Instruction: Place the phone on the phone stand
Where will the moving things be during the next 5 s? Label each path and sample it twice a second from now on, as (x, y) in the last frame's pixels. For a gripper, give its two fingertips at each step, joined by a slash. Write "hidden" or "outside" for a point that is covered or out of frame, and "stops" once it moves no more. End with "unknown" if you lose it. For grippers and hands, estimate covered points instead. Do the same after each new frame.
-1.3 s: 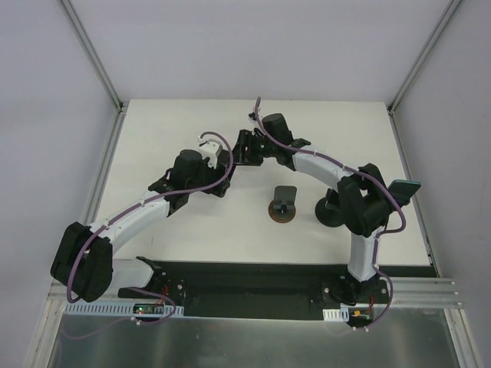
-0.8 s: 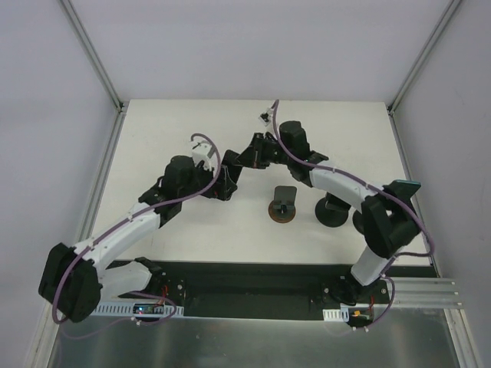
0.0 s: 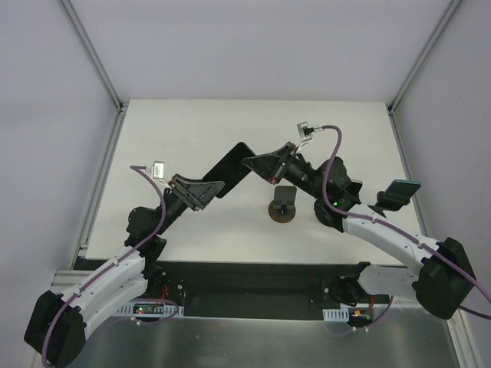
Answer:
black phone: (229, 169) (230, 170) (232, 175) (234, 192) (234, 196) (234, 189) (237, 185) (254, 174) (278, 188) (285, 191) (286, 191)
robot's left gripper: (219, 178)/(222, 180) (226, 179)/(226, 179) (226, 173)/(226, 174) (228, 194)/(228, 195) (228, 192)/(228, 194) (231, 183)/(232, 188) (233, 173)/(233, 175) (252, 165)/(252, 167) (286, 183)/(286, 184) (294, 190)/(294, 191) (296, 191)/(296, 192)
robot's right gripper: (243, 158)/(244, 158) (247, 157)/(247, 157) (252, 151)/(252, 137) (255, 194)/(253, 177) (244, 204)/(242, 193) (241, 196)/(240, 194) (241, 193)/(240, 181) (285, 173)/(302, 148) (292, 166)/(316, 148) (312, 159)/(340, 146) (313, 158)/(342, 147)

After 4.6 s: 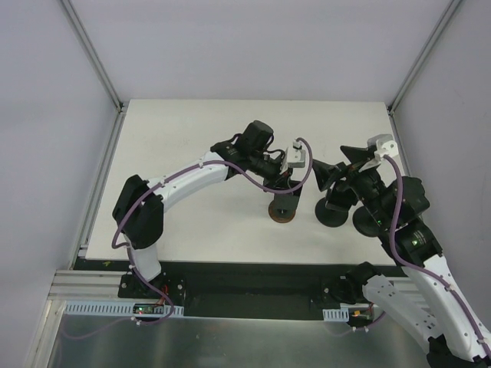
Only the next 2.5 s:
robot's left gripper: (294, 191)/(294, 192) (295, 191)/(295, 192) (296, 190)/(295, 194) (290, 184)/(292, 205) (282, 167)/(287, 196) (254, 150)/(268, 182)
robot's right gripper: (312, 158)/(341, 146) (313, 158)/(342, 147) (315, 157)/(344, 146) (314, 157)/(343, 146) (322, 154)/(353, 146) (347, 156)/(380, 154)

